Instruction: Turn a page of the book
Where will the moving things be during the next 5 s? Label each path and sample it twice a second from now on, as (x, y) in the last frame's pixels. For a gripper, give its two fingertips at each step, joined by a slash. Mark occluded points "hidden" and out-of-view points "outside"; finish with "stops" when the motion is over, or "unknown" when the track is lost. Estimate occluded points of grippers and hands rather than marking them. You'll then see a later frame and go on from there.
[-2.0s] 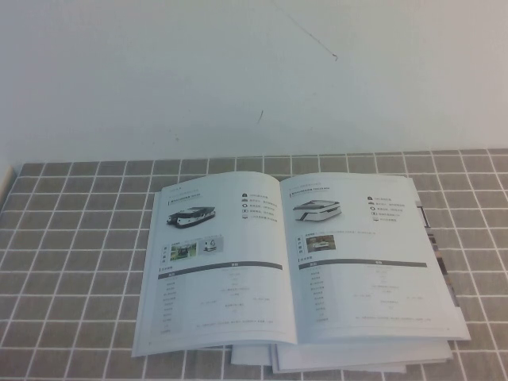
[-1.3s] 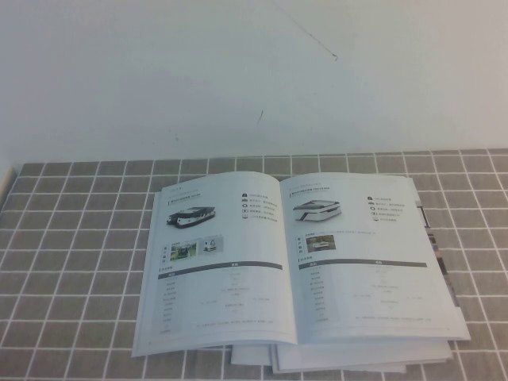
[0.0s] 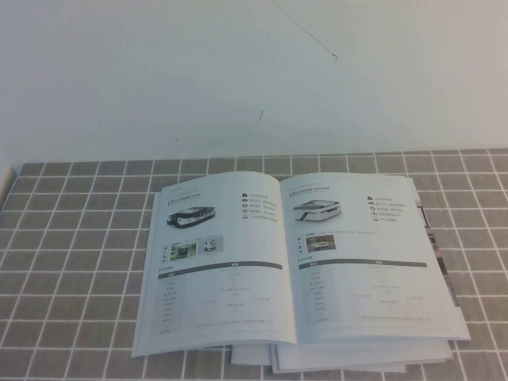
robot's left gripper: outside outside outside (134, 191)/(134, 191) (211, 250)/(211, 250) (210, 271)/(210, 271) (208, 268)/(208, 268) (209, 270)/(209, 270) stops
robot's right gripper: outside outside outside (503, 232)/(503, 232) (445, 224)/(445, 224) (407, 246)/(424, 244) (410, 269)/(429, 269) (415, 268)/(434, 269) (384, 252)/(398, 255) (412, 246)/(429, 246) (418, 269)/(435, 269)

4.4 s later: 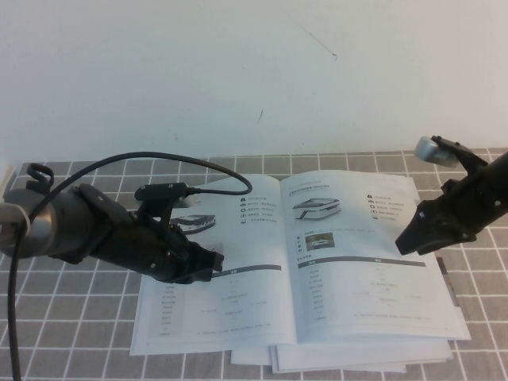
book page with white vehicle picture: (364, 253) (359, 249) (357, 240) (359, 228) (362, 228) (366, 227) (357, 223) (349, 220) (321, 211) (295, 208) (289, 208)
robot's right gripper: (400, 248)/(415, 248) (420, 270)/(437, 270) (399, 260)/(414, 263) (391, 228)/(406, 231) (399, 216)/(415, 218) (405, 197)/(420, 199) (386, 195)/(401, 197) (351, 168)/(362, 173) (325, 147)/(334, 154) (292, 146)/(300, 152) (284, 152)/(292, 157)

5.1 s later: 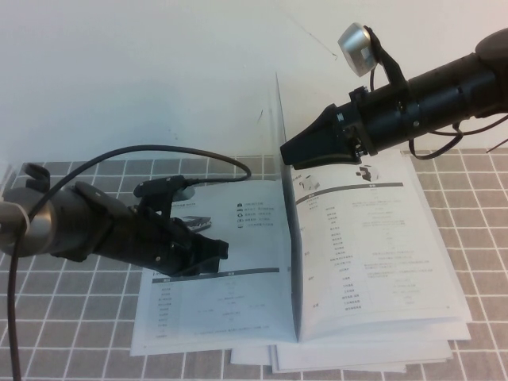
book page with white vehicle picture: (289, 208) (292, 210) (296, 216) (297, 216) (294, 212) (288, 208) (271, 208) (268, 209) (268, 208) (265, 210) (261, 210)
book page with dark vehicle picture: (216, 266) (242, 235) (256, 220) (262, 219) (266, 221) (270, 222) hidden hidden hidden hidden hidden
robot's left gripper: (217, 265)/(217, 265) (217, 230)/(217, 230) (223, 225)/(223, 225) (249, 222)/(249, 222) (261, 207)/(261, 207) (259, 208)/(259, 208) (258, 209)/(258, 209) (258, 209)/(258, 209) (262, 214)/(262, 214) (258, 223)/(258, 223) (255, 228)/(255, 228)
robot's right gripper: (285, 153)/(293, 158) (285, 154)/(293, 159) (286, 156)/(294, 160) (288, 159)/(295, 162) (289, 160)/(296, 163) (297, 131)/(305, 135) (290, 119)/(295, 119) (285, 219)/(285, 219) (310, 237)/(310, 237) (315, 239)/(315, 239) (323, 254)/(323, 254)

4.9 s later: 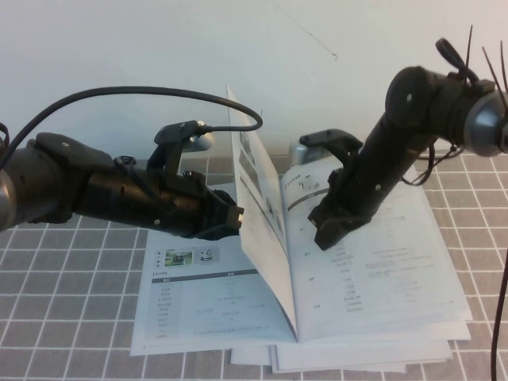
book page with white vehicle picture: (261, 210) (259, 211) (257, 213) (257, 213) (256, 213) (241, 221) (232, 234) (224, 249) (216, 264) stops
book page with dark vehicle picture: hidden hidden (254, 221) (254, 221) (254, 221) (241, 230) hidden hidden hidden hidden hidden
robot's left gripper: (256, 226)/(256, 226) (251, 228)/(251, 228) (240, 233)/(240, 233) (239, 234)/(239, 234) (237, 233)/(237, 233) (215, 215)/(215, 215) (192, 165)/(192, 165) (222, 191)/(222, 191) (242, 260)/(242, 260) (238, 270)/(238, 270) (224, 191)/(224, 191)
robot's right gripper: (321, 242)/(321, 242) (295, 255)/(296, 255) (291, 234)/(292, 234) (291, 237)/(292, 237) (280, 231)/(280, 231) (260, 222)/(260, 222) (247, 258)/(248, 258) (272, 234)/(272, 234) (328, 275)/(328, 275) (328, 273)/(328, 273) (345, 176)/(345, 176)

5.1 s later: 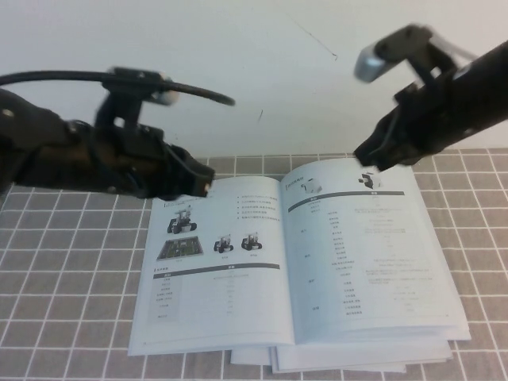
robot's left gripper: (210, 172)/(210, 172) (82, 180)/(82, 180) (30, 310)/(30, 310) (24, 311)/(24, 311) (28, 312)/(28, 312) outside outside outside outside stops
robot's right gripper: (363, 152)/(363, 152) outside outside outside stops

